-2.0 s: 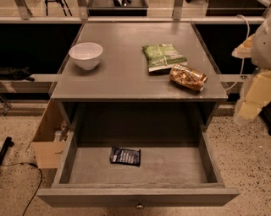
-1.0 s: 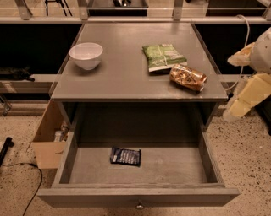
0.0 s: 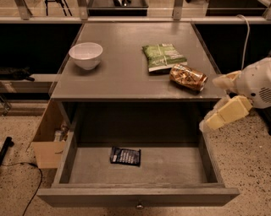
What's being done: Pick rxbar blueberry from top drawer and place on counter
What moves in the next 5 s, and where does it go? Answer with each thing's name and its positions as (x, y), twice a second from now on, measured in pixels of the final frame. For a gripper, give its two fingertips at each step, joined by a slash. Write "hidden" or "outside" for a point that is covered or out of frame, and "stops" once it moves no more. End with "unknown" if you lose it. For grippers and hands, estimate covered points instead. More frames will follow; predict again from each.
robot gripper with yellow fingers: (202, 129)/(213, 81) (200, 135)/(212, 89) (197, 142)/(210, 97) (179, 154)/(193, 112) (161, 166)/(176, 128) (149, 175)/(164, 138) (149, 174)/(164, 138) (146, 173)/(161, 137) (142, 170)/(159, 136) (136, 168)/(156, 135) (127, 167)/(151, 135)

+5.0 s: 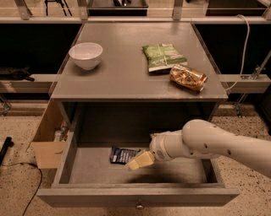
robot gripper with yellow fingers: (127, 167)/(151, 135) (126, 171)/(149, 138) (124, 173)/(146, 140) (123, 168)/(144, 135) (124, 169)/(144, 135) (124, 170)/(144, 136) (124, 173)/(145, 136) (121, 175)/(141, 138) (119, 172)/(137, 138) (118, 167)/(133, 138) (119, 162)/(130, 142)

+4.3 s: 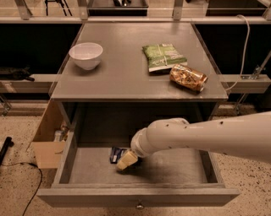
dark blue rxbar blueberry: (125, 157) (127, 155) (128, 154) (131, 152) (137, 152) (143, 151) (156, 143) (161, 133) (161, 126) (167, 121) (170, 115)
robot gripper with yellow fingers: (118, 169)/(134, 137) (119, 164)/(131, 141) (120, 159)/(127, 145) (122, 156)/(127, 148) (128, 155)/(133, 146) (134, 154)/(139, 145) (145, 144)/(150, 136) (150, 135)/(155, 126) (151, 128)/(156, 119) (156, 124)/(162, 115) (158, 119)/(163, 109)

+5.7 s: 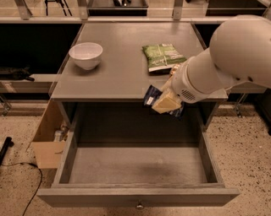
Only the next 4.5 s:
dark blue rxbar blueberry: (164, 102) (152, 83) (145, 73) (143, 68) (147, 65) (149, 67) (147, 74) (144, 79) stops
robot gripper with yellow fingers: (153, 108)/(158, 98) (141, 89)/(147, 79) (135, 80)/(140, 70) (133, 75)/(138, 65) (137, 72)/(142, 63) (140, 73)/(144, 65) (138, 80)/(143, 71) (135, 84)/(140, 76) (135, 84)/(140, 76) (135, 86)/(141, 72)

